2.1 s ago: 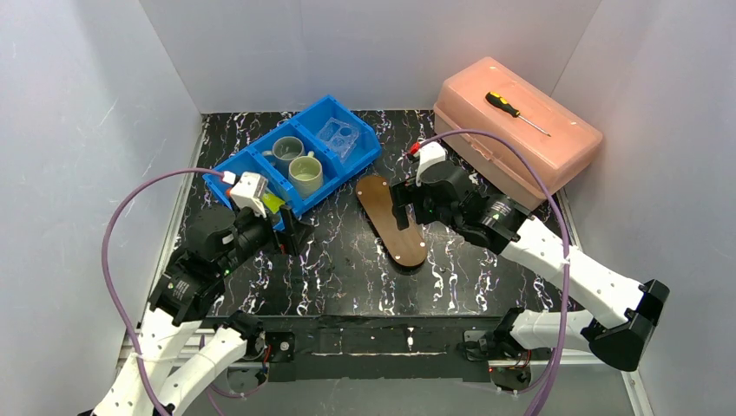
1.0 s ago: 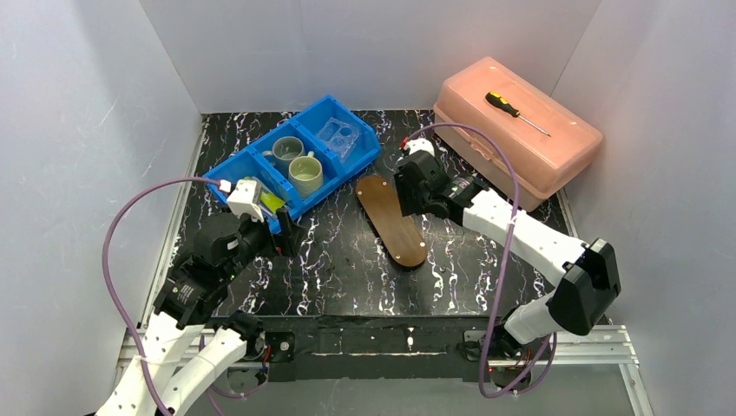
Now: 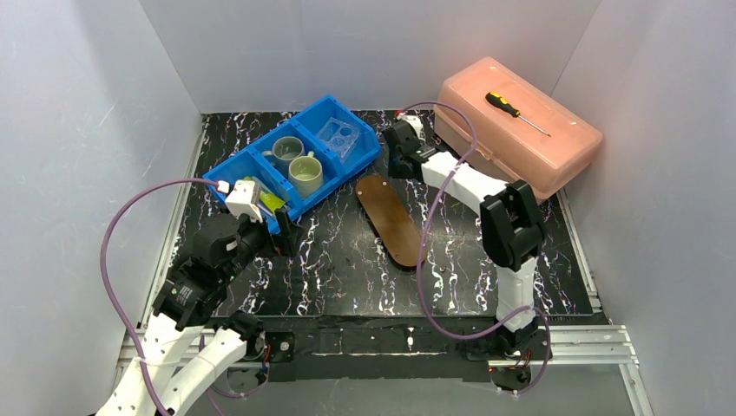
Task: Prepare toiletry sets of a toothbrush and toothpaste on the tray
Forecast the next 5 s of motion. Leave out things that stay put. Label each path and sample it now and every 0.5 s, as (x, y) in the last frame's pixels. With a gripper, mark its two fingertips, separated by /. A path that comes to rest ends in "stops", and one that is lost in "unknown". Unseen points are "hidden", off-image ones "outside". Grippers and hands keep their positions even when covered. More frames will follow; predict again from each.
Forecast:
oval wooden tray: (391, 221) (391, 221) (390, 222) (386, 227) (381, 239) (376, 255) (373, 265) (373, 268) stops
robot's right gripper: (398, 170)/(398, 170) (394, 171)/(394, 171) (384, 176)/(384, 176) (375, 187)/(375, 187) (366, 211)/(366, 211) (356, 233)/(356, 233) (354, 243)/(354, 243) (386, 222)/(386, 222) (404, 231)/(404, 231) (410, 243)/(410, 243) (415, 241)/(415, 241)

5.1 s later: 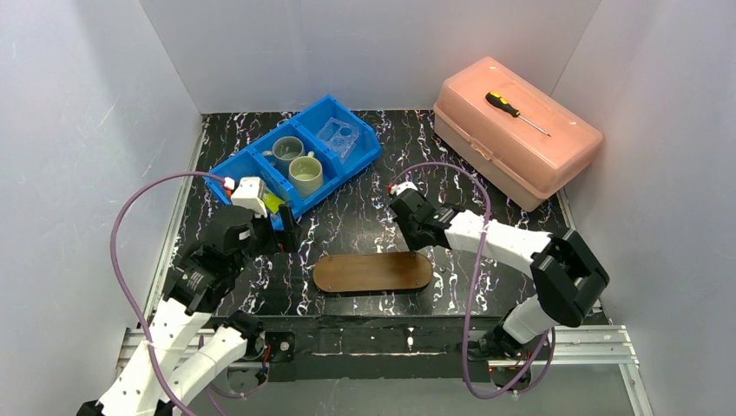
blue three-compartment bin: (294, 170) (294, 170) (294, 170) (294, 170) (294, 170) (294, 170) (312, 171) (344, 178) (361, 188) (370, 188) (371, 187)
clear plastic holder: (338, 137) (338, 137) (338, 137) (338, 137) (338, 137) (338, 137) (356, 142) (392, 160) (414, 182) (426, 190) (428, 192)
light green mug: (305, 175) (305, 175) (305, 175) (305, 175) (305, 175) (305, 175) (319, 177) (347, 188) (362, 201) (370, 201) (370, 200)
grey mug: (286, 154) (286, 154) (286, 154) (286, 154) (286, 154) (286, 154) (303, 154) (337, 162) (361, 172) (373, 174) (375, 174)
orange toothpaste tube: (247, 210) (247, 210) (247, 210) (247, 210) (247, 210) (247, 210) (260, 208) (282, 205) (295, 200) (306, 193) (307, 190)
lime green toothpaste tube: (265, 194) (265, 194) (265, 194) (265, 194) (265, 194) (265, 194) (278, 193) (303, 195) (319, 197) (330, 193) (331, 190)
pale toothbrush: hidden hidden hidden (256, 202) (256, 202) (256, 202) (269, 201) (292, 200) (308, 200) (318, 195) (320, 192)
robot's left gripper: (267, 226)/(302, 228) (256, 226)/(292, 221) (222, 216)/(256, 199) (217, 228)/(243, 210) (224, 215)/(237, 206) (232, 208)/(233, 207) (244, 205)/(245, 205) (273, 200)/(274, 200) (285, 196)/(286, 196) (291, 184)/(293, 184) (292, 183)/(293, 183)
robot's right gripper: (415, 240)/(415, 240) (410, 223)/(427, 217) (404, 219)/(424, 212) (405, 221)/(425, 214) (407, 225)/(427, 217) (410, 232)/(430, 224) (413, 235)/(433, 226) (419, 239)/(439, 230) (422, 241)/(443, 232) (427, 237)/(449, 229) (424, 232)/(447, 224)

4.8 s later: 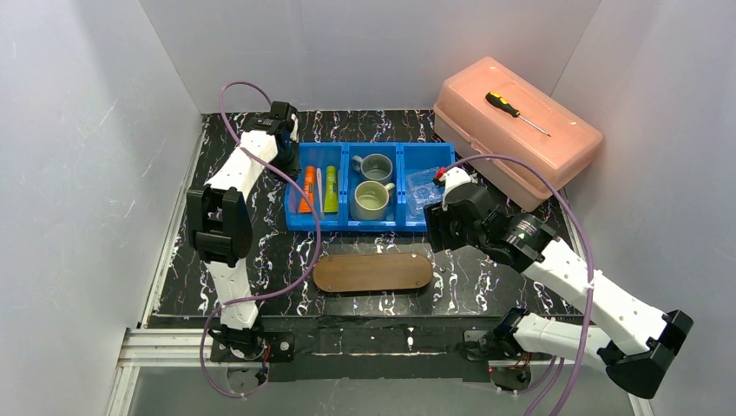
clear plastic holder: (428, 192) (428, 192) (428, 192) (428, 192) (428, 192) (428, 192) (428, 192) (428, 192) (428, 189) (432, 174) (424, 174)
robot's left gripper: (292, 182)/(293, 182) (285, 181)/(297, 181) (265, 169)/(292, 167) (266, 187)/(299, 184) (285, 216)/(314, 214) (294, 222)/(321, 221) stops
robot's right gripper: (427, 236)/(449, 228) (421, 224)/(445, 216) (424, 209)/(446, 203) (428, 201)/(445, 197) (429, 194)/(443, 191) (423, 192)/(436, 190) (424, 190)/(436, 188) (426, 192)/(437, 190) (430, 189)/(431, 189) (432, 179)/(434, 179) (440, 173)/(442, 173)

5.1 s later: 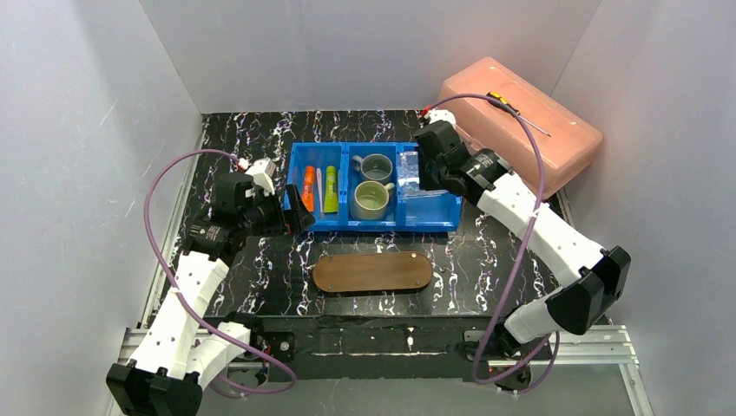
clear plastic holder: (422, 175) (408, 205) (396, 232) (384, 257) (380, 262) (377, 265) (375, 265) stops
robot's right gripper: (426, 177)/(427, 177) (407, 216)/(409, 216) (388, 250)/(390, 250) (385, 261)/(386, 261) (381, 266)/(382, 266) (378, 268)/(379, 268) (375, 268)/(377, 268) (372, 267)/(378, 266) (370, 261)/(378, 261) (363, 235)/(374, 234) (368, 209)/(379, 206)

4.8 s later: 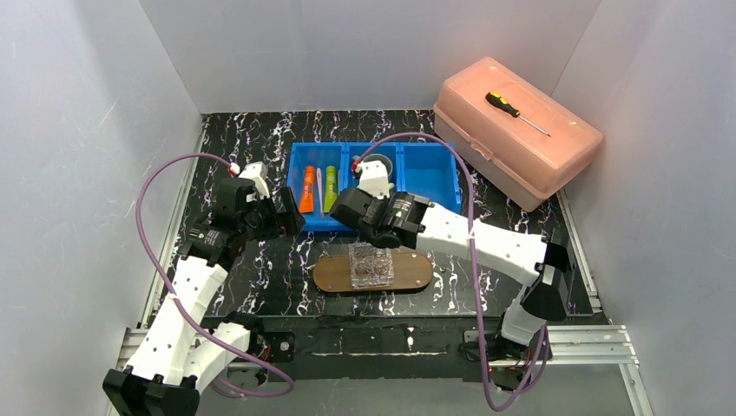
light green mug: hidden hidden (370, 200) (370, 200) (370, 200) (370, 200) (370, 193) (380, 191) (403, 206) (421, 235) (422, 253)
robot's right gripper: (367, 225)/(378, 224) (364, 207)/(376, 203) (357, 206)/(369, 199) (353, 210)/(365, 204) (357, 210)/(360, 208) (357, 207)/(360, 205) (355, 191)/(358, 189) (367, 190)/(371, 188) (396, 204)/(400, 203) (407, 239)/(411, 237) (407, 252)/(411, 251)

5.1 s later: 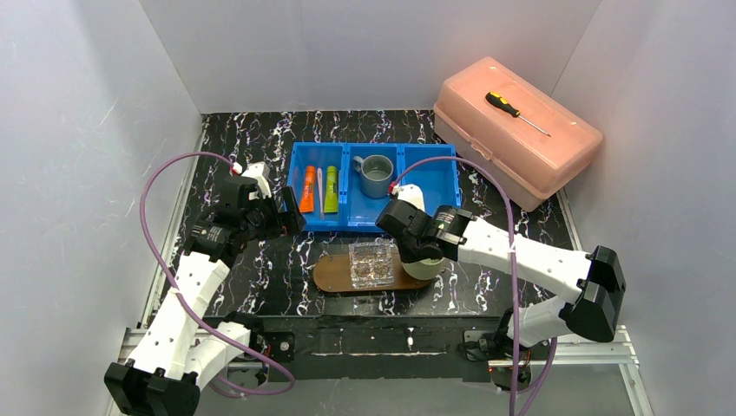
robot's right gripper: (407, 252)/(411, 251) (403, 256)/(406, 255) (400, 258)/(404, 257) (399, 260)/(403, 259) (398, 261)/(405, 259) (393, 257)/(405, 254) (394, 238)/(407, 234) (381, 213)/(397, 208) (373, 190)/(389, 186) (368, 177)/(383, 174) (377, 165)/(391, 162)

